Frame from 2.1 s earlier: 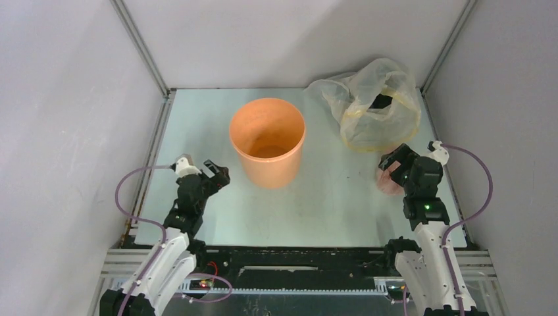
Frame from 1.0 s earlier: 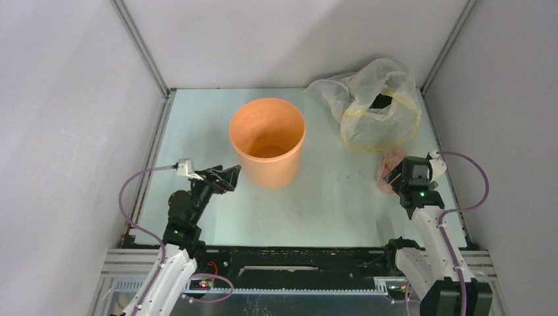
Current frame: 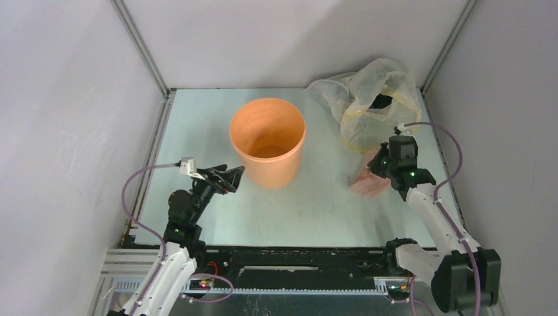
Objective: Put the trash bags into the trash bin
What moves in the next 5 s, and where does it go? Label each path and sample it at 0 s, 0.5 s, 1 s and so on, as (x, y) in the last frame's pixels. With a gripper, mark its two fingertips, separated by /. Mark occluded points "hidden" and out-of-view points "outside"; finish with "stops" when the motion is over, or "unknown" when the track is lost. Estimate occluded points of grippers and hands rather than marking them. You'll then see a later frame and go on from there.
pink plastic bag: (371, 175) (328, 175) (320, 187) (309, 197) (304, 195) (300, 202) (296, 205) (292, 213) (292, 213) (292, 213) (288, 211)
robot's left gripper: (227, 165)/(243, 166) (244, 170)/(257, 177) (265, 187)/(276, 191) (281, 197)/(289, 198) (282, 208)/(289, 207) (253, 201)/(254, 201) (239, 200)/(239, 200) (241, 193)/(241, 193) (242, 194)/(242, 194) (240, 194)/(240, 194) (243, 183)/(243, 183)
robot's right gripper: (369, 164)/(369, 164) (332, 168)/(332, 168) (318, 182)/(318, 182) (306, 192)/(306, 192) (310, 190)/(310, 190) (357, 174)/(357, 174) (367, 175)/(386, 179) (323, 193)/(343, 183) (326, 199)/(345, 192) (321, 208)/(337, 203) (329, 194)/(329, 194)

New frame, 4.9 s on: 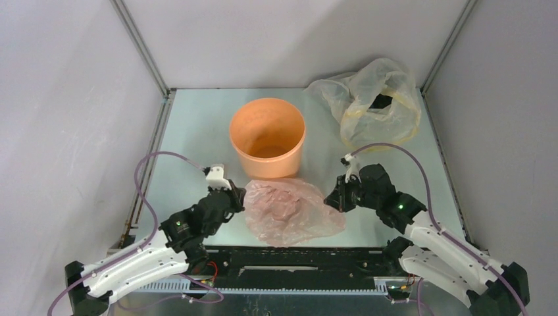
pink plastic bag: (290, 212) (280, 214) (270, 219) (269, 209) (286, 197) (301, 205) (305, 211) (311, 208) (328, 197) (343, 184) (345, 183)
orange bin: (268, 141) (268, 141) (268, 141) (266, 140) (264, 136) (263, 135) (263, 135) (263, 135) (263, 135) (263, 135) (260, 132)
robot's left gripper: (244, 189)/(244, 189) (244, 179)/(244, 179) (248, 183)/(248, 183) (242, 177)/(242, 177) (239, 158)/(239, 158) (250, 186)/(264, 188) (276, 207)/(290, 214) (291, 208)/(292, 209) (266, 197)/(266, 197) (283, 188)/(283, 188) (299, 153)/(299, 153)
robot's right gripper: (325, 200)/(325, 200) (314, 204)/(331, 192) (287, 209)/(302, 195) (292, 196)/(292, 196) (295, 157)/(295, 157) (310, 174)/(310, 174) (315, 180)/(315, 180) (324, 180)/(324, 180) (357, 171)/(357, 171) (379, 171)/(379, 171) (381, 173)/(381, 173)

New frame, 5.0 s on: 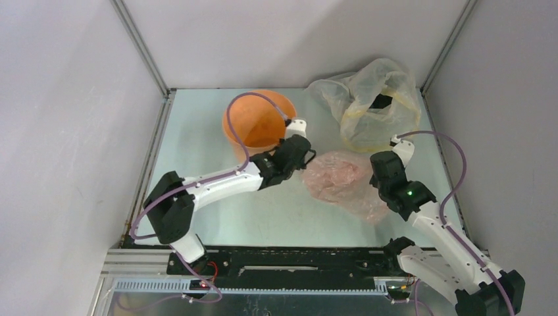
pink plastic bag: (345, 183) (324, 183) (313, 185) (314, 189) (310, 194) (310, 198) (311, 191) (307, 194) (307, 198) (316, 196) (321, 181)
orange bin: (260, 132) (245, 124) (236, 120) stops
robot's left gripper: (299, 154)/(299, 154) (251, 157)/(251, 157) (263, 159)/(284, 165) (282, 171)/(282, 171) (279, 184)/(279, 184) (285, 187)/(285, 187) (293, 188)/(293, 188) (281, 182)/(283, 183) (260, 184)/(262, 184) (266, 190)/(271, 191) (256, 192)/(273, 197)
robot's right gripper: (381, 173)/(381, 173) (350, 180)/(350, 180) (340, 182)/(340, 182) (340, 176)/(344, 175) (313, 188)/(327, 180) (304, 188)/(315, 186) (306, 187)/(308, 187) (309, 186)/(309, 186) (310, 193)/(310, 193) (315, 183)/(315, 183) (331, 174)/(331, 174)

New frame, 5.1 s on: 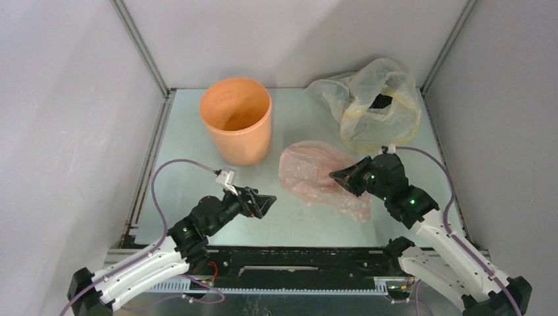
pink plastic bag: (323, 177) (322, 175) (320, 172) (323, 173) (339, 179) (333, 179) (315, 177) (299, 181) (286, 193) (280, 201) (282, 203)
robot's left gripper: (258, 191)/(275, 196) (270, 187)/(289, 196) (278, 178)/(297, 188) (292, 175)/(292, 175) (276, 196)/(276, 196) (266, 194)/(266, 194) (258, 186)/(258, 186) (241, 178)/(241, 178) (245, 181)/(245, 181) (234, 176)/(257, 177) (218, 183)/(243, 181)
robot's right gripper: (331, 174)/(331, 174) (333, 171)/(333, 171) (330, 170)/(330, 170) (332, 167)/(332, 167) (366, 144)/(366, 144) (372, 132)/(374, 142) (336, 173)/(354, 170) (338, 187)/(356, 186) (307, 211)/(318, 205) (292, 200)/(308, 193) (304, 201)/(324, 195)

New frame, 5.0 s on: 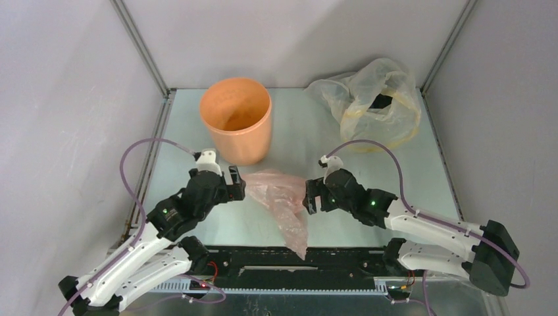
pink plastic bag: (282, 203) (272, 203) (330, 181) (342, 178) (344, 178) (339, 176) (333, 174) (320, 175) (322, 174) stops
robot's left gripper: (219, 183)/(244, 182) (221, 181)/(246, 180) (241, 176)/(260, 178) (295, 193)/(314, 209) (310, 202)/(326, 214) (319, 218)/(319, 218) (272, 195)/(272, 195) (265, 194)/(265, 194) (274, 192)/(274, 192) stops
robot's right gripper: (304, 202)/(324, 195) (304, 194)/(304, 194) (360, 178)/(360, 178) (367, 189)/(367, 189) (364, 189)/(364, 189) (365, 189)/(365, 189) (379, 184)/(379, 184) (349, 180)/(363, 183) (344, 193)/(351, 193) (347, 194)/(354, 198) (345, 178)/(351, 187)

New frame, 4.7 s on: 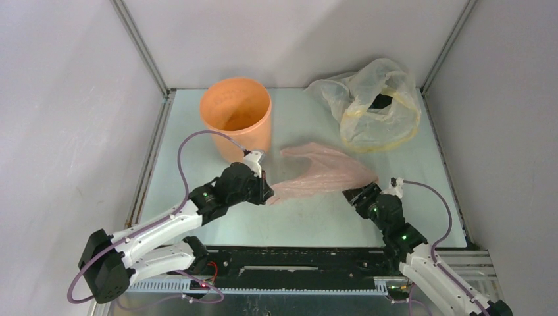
pink plastic bag: (324, 172) (321, 168) (321, 168) (319, 166) (318, 163) (320, 167) (315, 178) (299, 183) (298, 176) (292, 177) (292, 180)
robot's left gripper: (273, 192)/(273, 192) (274, 193)/(274, 193) (277, 195)/(277, 195) (279, 197)/(279, 197) (276, 196)/(276, 196) (257, 186)/(257, 186) (256, 183)/(257, 183) (239, 170)/(261, 175) (273, 187)/(285, 200) (304, 192)/(311, 209) (316, 193)/(319, 202)
robot's right gripper: (344, 191)/(351, 198) (347, 176)/(352, 185) (346, 172)/(350, 181) (341, 163)/(344, 171) (338, 159)/(338, 159) (343, 179)/(343, 179) (341, 203)/(341, 203) (327, 196)/(327, 196) (327, 188)/(327, 188) (324, 191)/(324, 191) (324, 192)/(324, 192)

